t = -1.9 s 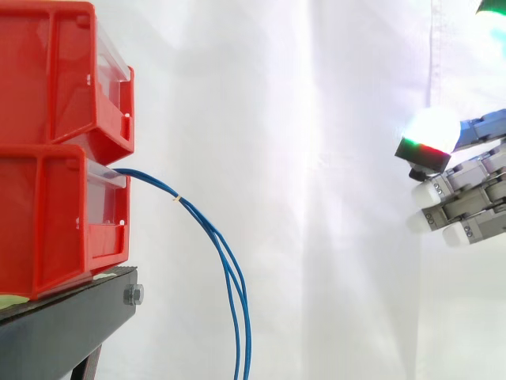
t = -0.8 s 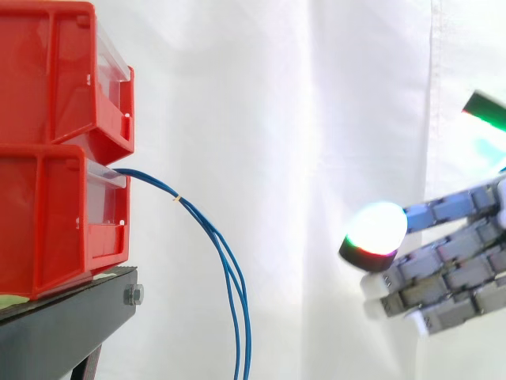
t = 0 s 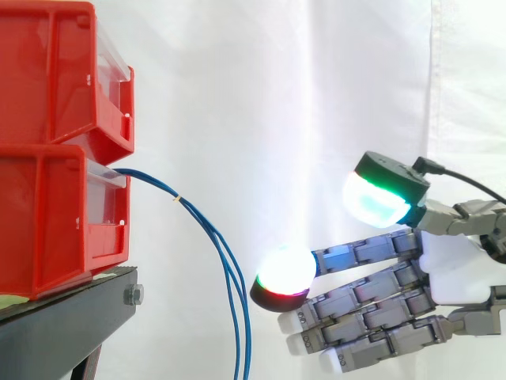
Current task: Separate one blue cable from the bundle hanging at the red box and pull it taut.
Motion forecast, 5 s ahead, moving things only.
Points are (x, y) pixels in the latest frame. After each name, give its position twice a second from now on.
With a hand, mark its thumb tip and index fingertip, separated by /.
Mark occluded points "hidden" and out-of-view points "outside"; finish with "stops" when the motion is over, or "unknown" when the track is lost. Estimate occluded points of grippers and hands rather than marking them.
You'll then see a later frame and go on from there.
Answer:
blue cable: (220, 240) (220, 240) (220, 240) (220, 240) (220, 239) (221, 239) (221, 239) (222, 239) (224, 238) (233, 234) (243, 227)
blue cable bundle with yellow tie: (218, 242) (218, 242) (218, 242) (219, 242) (219, 242) (219, 241) (220, 241) (221, 241) (223, 240) (230, 236) (240, 229)
five-fingered robot hand: (367, 203)/(282, 271) (332, 224)/(244, 291) (291, 255)/(207, 319) (286, 235)/(199, 306) (280, 215)/(191, 293) (275, 209)/(188, 291) (269, 215)/(191, 291) (263, 218)/(193, 288) (259, 203)/(193, 273) (262, 183)/(196, 250) (261, 178)/(205, 236)

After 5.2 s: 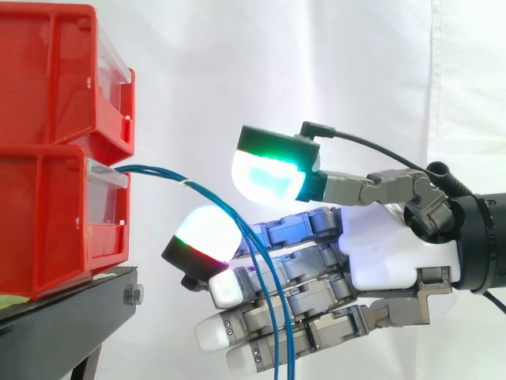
blue cable: (246, 225) (256, 214) (266, 203) (274, 193) (275, 190) (276, 187) (280, 187) (308, 193) (312, 189) (305, 182) (302, 190)
blue cable bundle with yellow tie: (244, 226) (254, 215) (265, 204) (274, 194) (275, 191) (276, 188) (281, 189) (307, 193) (306, 193) (279, 194) (281, 199)
five-fingered robot hand: (259, 180)/(209, 233) (270, 178)/(216, 218) (281, 176)/(223, 203) (289, 173)/(230, 191) (287, 167)/(234, 190) (285, 161)/(238, 188) (287, 160)/(244, 188) (290, 161)/(248, 192) (295, 163)/(249, 194) (307, 170)/(250, 199) (297, 157)/(254, 201)

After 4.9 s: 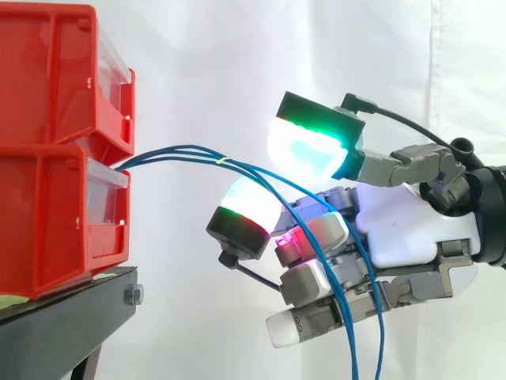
blue cable: (302, 189) (301, 191) (304, 188) (308, 179) (311, 167) (311, 161) (309, 162) (309, 161) (306, 170) (305, 164) (303, 164)
blue cable bundle with yellow tie: (280, 199) (286, 198) (296, 195) (306, 190) (306, 182) (303, 178) (303, 178) (303, 179) (299, 193) (294, 191) (259, 209)
five-fingered robot hand: (296, 154)/(253, 201) (302, 169)/(256, 201) (317, 171)/(271, 201) (324, 158)/(285, 195) (317, 151)/(286, 182) (311, 148)/(283, 174) (302, 145)/(284, 173) (300, 143)/(286, 171) (304, 152)/(285, 184) (304, 146)/(283, 176) (306, 148)/(283, 178)

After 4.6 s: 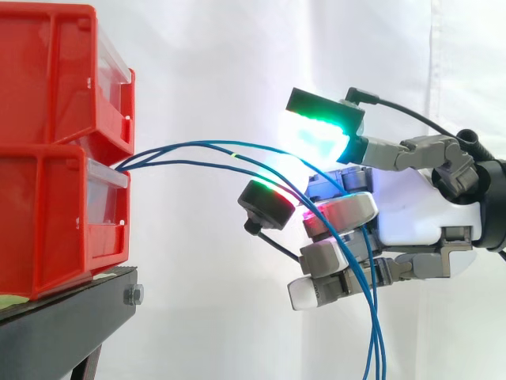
blue cable: (305, 162) (303, 165) (302, 169) (303, 175) stops
blue cable bundle with yellow tie: (293, 190) (250, 214) (214, 234) (210, 237) stops
five-fingered robot hand: (304, 144)/(282, 173) (307, 148)/(284, 179) (310, 154)/(285, 185) (311, 158)/(285, 189) stops

